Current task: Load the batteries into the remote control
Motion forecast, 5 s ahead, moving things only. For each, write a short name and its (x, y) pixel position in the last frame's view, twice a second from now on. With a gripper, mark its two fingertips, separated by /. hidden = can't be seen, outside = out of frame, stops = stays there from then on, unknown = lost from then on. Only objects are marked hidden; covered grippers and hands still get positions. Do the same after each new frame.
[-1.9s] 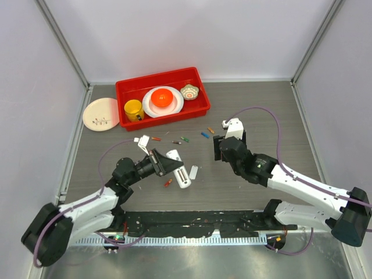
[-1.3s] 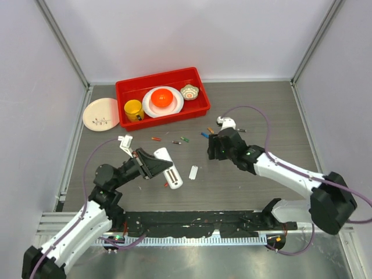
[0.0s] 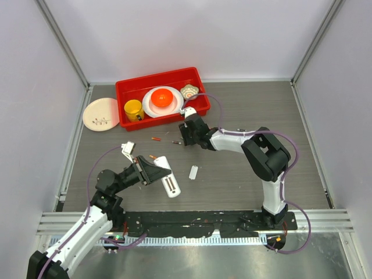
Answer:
white remote control: (167, 177) (167, 177) (167, 177) (167, 175) (169, 173) (169, 171) (169, 171) (172, 169) (180, 161) (183, 164) (184, 164)
green battery: (185, 139) hidden hidden hidden hidden hidden hidden hidden (198, 165) (193, 170) (188, 171)
robot's left gripper: (171, 169)/(171, 170) (171, 170)/(171, 170) (171, 170)/(171, 170) (169, 168)/(170, 168) (171, 165)/(172, 165) (171, 165)/(172, 164) (171, 165)/(172, 165) (175, 163)/(176, 163) (182, 155)/(183, 154) (186, 157)/(186, 156) (187, 158)/(187, 158)
robot's right gripper: (184, 139)/(191, 136) (186, 140)/(190, 138) (189, 140)/(190, 139) (199, 145)/(200, 145) (213, 163)/(214, 163) (212, 167)/(219, 165) (212, 166)/(216, 165) (212, 167)/(213, 167) (201, 172)/(201, 171) (195, 179)/(195, 179) (191, 180)/(192, 179)

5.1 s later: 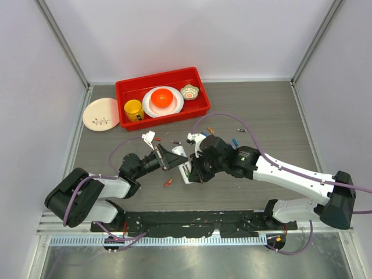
white remote control: (184, 164) (184, 166) (185, 166) (185, 167) (184, 167) (185, 167) (186, 167) (188, 163) (192, 157) stops
green battery: (188, 171) (187, 171) (186, 171) (185, 171) (186, 173) (188, 176) (189, 178) (192, 174) (196, 167) stops
robot's left gripper: (187, 159)/(187, 158) (188, 160)/(188, 159) (188, 160)/(189, 160) (188, 161)/(189, 160) (188, 161)/(189, 160) (189, 161)/(189, 161) (189, 161)/(190, 161) (190, 159)/(191, 158) (195, 150)/(195, 149) stops
robot's right gripper: (191, 179)/(191, 179) (189, 178)/(189, 178) (188, 177)/(188, 177) (188, 177)/(188, 177) (187, 177)/(188, 177) (186, 177)/(189, 176) (185, 174)/(189, 172) (184, 167)/(189, 165) (196, 162)/(200, 159) (201, 164)/(203, 163) (198, 166)/(200, 165)

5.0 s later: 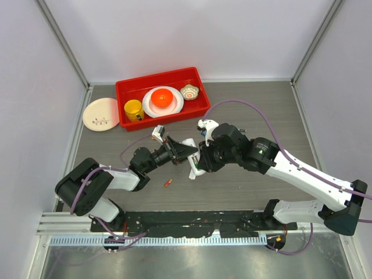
robot's right gripper: (198, 166)/(200, 165) (197, 167)/(198, 166) (195, 168)/(198, 166) (198, 160)/(203, 157) (198, 160)/(208, 159) (195, 165)/(200, 163) (194, 169)/(199, 168) (193, 170)/(197, 169) (192, 169)/(196, 169) stops

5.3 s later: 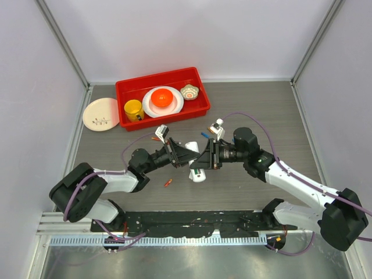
white remote control: (195, 162) (196, 162) (197, 162) (199, 163) (199, 163) (199, 163) (198, 162) (198, 162) (198, 162) (189, 156) (179, 157)
green battery: (196, 171) (197, 171) (198, 171) (199, 172) (199, 172) (199, 172) (199, 172) (199, 171) (198, 171) (190, 164) (181, 165)
robot's left gripper: (200, 156)/(200, 154) (201, 156)/(201, 154) (202, 157)/(202, 156) (203, 157)/(203, 155) (203, 156)/(203, 155) (203, 156)/(202, 154) (203, 156)/(202, 155) (202, 156)/(202, 154) (202, 155)/(202, 154) (193, 149)/(193, 148) (176, 148)/(177, 147)
robot's right gripper: (191, 166)/(193, 166) (190, 165)/(193, 166) (192, 166)/(197, 166) (195, 171)/(199, 170) (195, 171)/(199, 170) (198, 170)/(201, 170) (197, 170)/(199, 170) (197, 169)/(199, 170) (195, 169)/(199, 169) (206, 153)/(213, 152) (211, 158)/(221, 157)

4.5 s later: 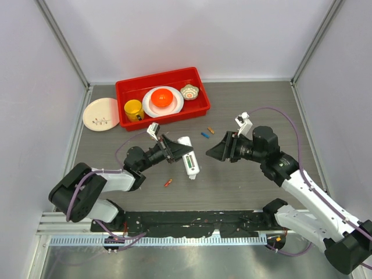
white remote control: (188, 156) (179, 157) (169, 158) (161, 154) (158, 153) (159, 154) (159, 154) (159, 155) (159, 155) stops
green battery: (189, 164) (180, 165) (171, 167) (164, 163) (161, 162) (162, 163) (162, 163) (162, 164) stops
black battery: hidden hidden (177, 142) hidden hidden hidden hidden (264, 109) (272, 107) (284, 105) (293, 104)
robot's left gripper: (192, 149)/(192, 147) (176, 149)/(176, 148) (172, 152)/(172, 151) (161, 145)/(161, 144) (160, 145)/(159, 144) (161, 145)/(160, 145) (162, 146)/(161, 146) (162, 147)/(162, 146) (162, 147)/(161, 147) (162, 148)/(161, 147) (159, 149)/(158, 148)
robot's right gripper: (207, 152)/(214, 152) (210, 157)/(221, 155) (195, 138)/(204, 137) (178, 154)/(187, 150) (174, 142)/(183, 137) (177, 144)/(182, 140) (181, 144)/(181, 144) (189, 147)/(195, 145) (192, 141)/(199, 139) stops

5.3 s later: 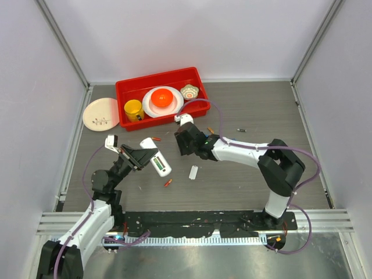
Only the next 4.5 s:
white remote control: (156, 157) (155, 155) (155, 155) (155, 155) (155, 155) (156, 156) (159, 157) (160, 158) (162, 160) (162, 164)
green battery: (160, 166) (159, 165) (159, 165) (159, 165) (159, 166) (160, 166) (162, 166) (163, 168) (164, 171) (164, 175)
robot's left gripper: (157, 148)/(156, 148) (157, 146)/(156, 146) (157, 145)/(155, 146) (157, 145)/(155, 146) (157, 145)/(156, 146) (158, 147)/(157, 147) (162, 148)/(161, 149) (163, 150)/(162, 150) (165, 153)/(165, 153) (166, 156)/(165, 157)
robot's right gripper: (180, 148)/(187, 145) (157, 155)/(169, 149) (149, 164)/(158, 156) (152, 162)/(159, 155) (154, 158)/(156, 157) (177, 160)/(177, 160) (203, 155)/(203, 155) (207, 160)/(208, 159) (201, 153)/(201, 152) (204, 155)/(204, 154)

